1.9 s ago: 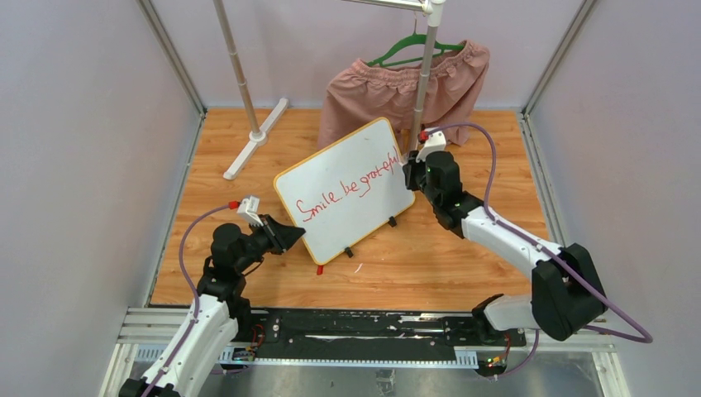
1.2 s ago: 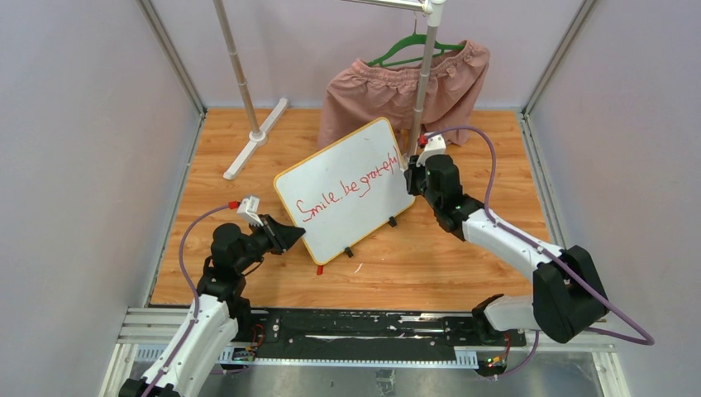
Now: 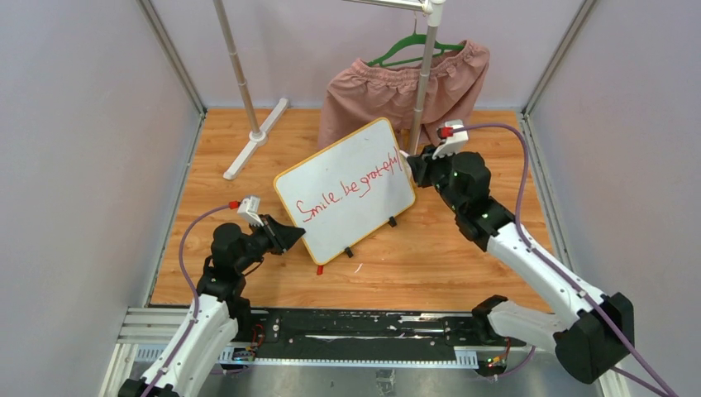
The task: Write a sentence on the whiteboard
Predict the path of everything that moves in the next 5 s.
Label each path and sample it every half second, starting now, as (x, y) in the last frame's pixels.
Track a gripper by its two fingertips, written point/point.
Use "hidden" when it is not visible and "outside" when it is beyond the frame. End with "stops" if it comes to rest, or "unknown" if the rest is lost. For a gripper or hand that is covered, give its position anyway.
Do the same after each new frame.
white marker pen: (409, 158) (411, 174) (417, 195) (420, 203) (421, 205) (421, 201) (420, 191) (416, 182) stops
robot's right gripper: (409, 157)/(412, 156) (414, 173)/(416, 172) (418, 196)/(421, 195) (422, 202)/(425, 200) (422, 205)/(424, 204) (426, 202)/(428, 201) (422, 188)/(424, 188) (416, 177)/(418, 177) stops

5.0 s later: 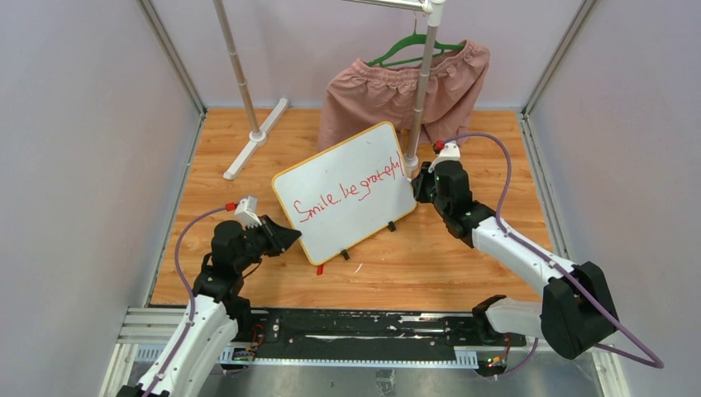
white marker pen: (413, 182) (411, 181) (411, 181) (414, 180) (427, 179) (437, 192) (440, 198) (438, 201) (434, 204) stops
robot's left gripper: (297, 232)/(298, 231) (297, 231)/(298, 231) (297, 231)/(298, 231) (297, 231)/(298, 231) (293, 234)/(300, 232) (283, 241)/(300, 233) (276, 256)/(295, 242) (281, 269)/(301, 259) (285, 271)/(307, 264) (292, 271)/(312, 268) (298, 273)/(317, 276)
robot's right gripper: (414, 180)/(416, 180) (411, 181)/(413, 181) (411, 180)/(414, 180) (412, 176)/(415, 176) (427, 177)/(430, 177) (439, 191)/(442, 191) (442, 197)/(444, 197) (440, 200)/(442, 200) (434, 203)/(437, 203) stops

